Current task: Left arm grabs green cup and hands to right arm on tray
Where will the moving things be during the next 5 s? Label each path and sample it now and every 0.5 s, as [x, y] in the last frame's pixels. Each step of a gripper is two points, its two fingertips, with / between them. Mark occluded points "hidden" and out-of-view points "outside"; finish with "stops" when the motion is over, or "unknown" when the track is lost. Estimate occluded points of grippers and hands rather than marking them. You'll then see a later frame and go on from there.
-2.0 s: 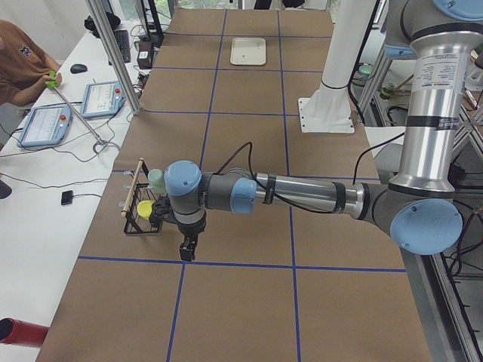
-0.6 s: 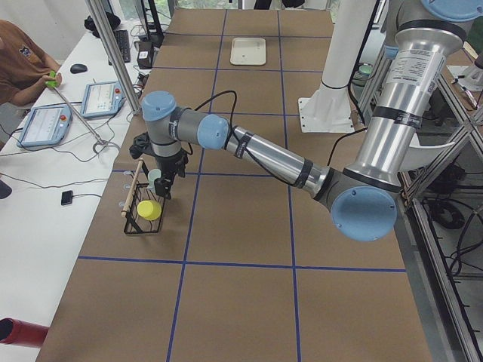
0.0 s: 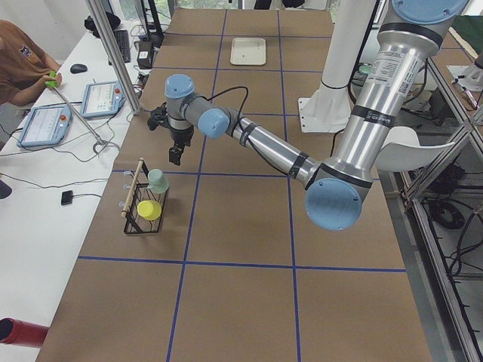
robot's left gripper: [178, 164]/[188, 147] [171, 167]/[175, 149] [162, 176]/[163, 158] [163, 180]/[163, 162] [164, 184]/[164, 166] [163, 186]/[164, 168] [161, 188]/[162, 170] [156, 188]/[157, 170] [154, 187]/[154, 169] [154, 187]/[154, 170] [151, 185]/[151, 172]

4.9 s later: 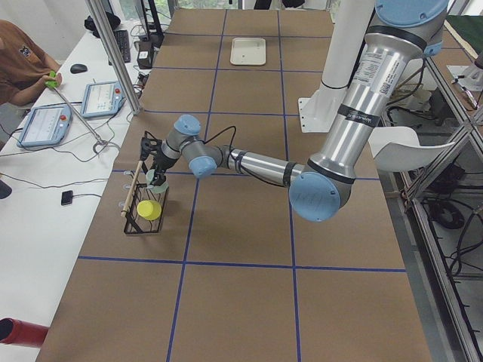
pale green cup: [156, 181] [156, 176] [156, 171] [156, 162] [157, 151] [165, 128] [178, 99] hidden hidden hidden hidden
robot's left gripper: [152, 185]/[152, 172] [147, 182]/[148, 169] [150, 175]/[150, 162] [154, 164]/[155, 151] [153, 153]/[153, 140] [153, 144]/[151, 130] [171, 113]/[163, 98] [206, 82]/[195, 70] [233, 67]/[222, 57] [243, 60]/[231, 51] [245, 56]/[232, 48]
robot's right gripper: [231, 3]/outside [231, 3]/outside [231, 3]/outside [230, 5]/outside [218, 15]/[217, 8] [205, 26]/[207, 23] [209, 31]/[211, 36] [226, 35]/[228, 47] [241, 43]/[241, 56] [251, 43]/[250, 59] [252, 39]/[251, 56]

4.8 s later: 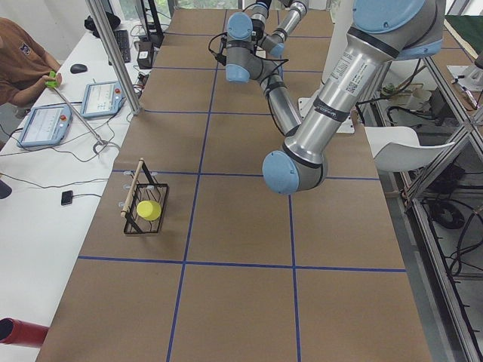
robot's left gripper: [244, 58]/[232, 49] [246, 55]/[234, 47] [252, 53]/[239, 46] stops

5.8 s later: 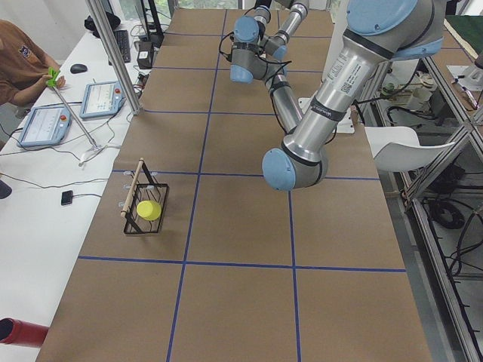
pale green cup: hidden hidden hidden hidden hidden hidden [203, 51] [217, 48] [231, 46] [242, 45] [244, 46]
robot's left gripper: [254, 51]/[242, 45] [258, 51]/[240, 41] [258, 52]/[240, 41] [257, 52]/[239, 41] [253, 59]/[238, 45] [238, 73]/[229, 55] [213, 87]/[209, 67] [197, 100]/[195, 79] [194, 113]/[196, 95] [194, 124]/[197, 106] [196, 145]/[200, 127]
robot's right gripper: [251, 50]/[250, 52] [250, 51]/[250, 51] [248, 52]/[248, 52] [230, 56]/[230, 57] [212, 57]/[212, 57] [204, 54]/[204, 54] [202, 47]/[202, 47] [216, 38]/[216, 37] [234, 34]/[234, 34] [243, 40]/[243, 39] [244, 39]/[244, 39]

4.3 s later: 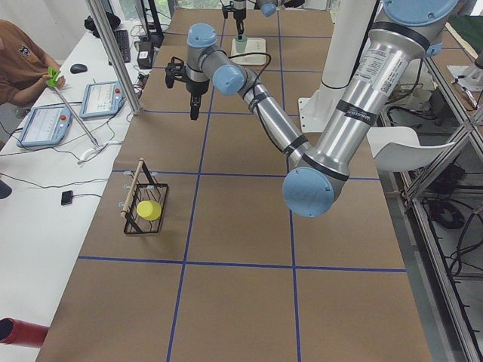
robot's left gripper: [194, 120]/[196, 101] [195, 138]/[198, 120] [196, 153]/[201, 135] [193, 161]/[199, 142] [191, 172]/[199, 153] [197, 207]/[207, 186] [214, 232]/[220, 207] [222, 258]/[227, 232] [222, 266]/[229, 240] [220, 259]/[226, 233] [219, 255]/[225, 229]
robot's right gripper: [241, 38]/[241, 38] [244, 40]/[244, 39] [244, 39]/[244, 39] [243, 38]/[241, 35] [240, 27]/[237, 22] [238, 11]/[236, 7] [240, 2]/outside [245, 3]/outside [244, 0]/outside stops

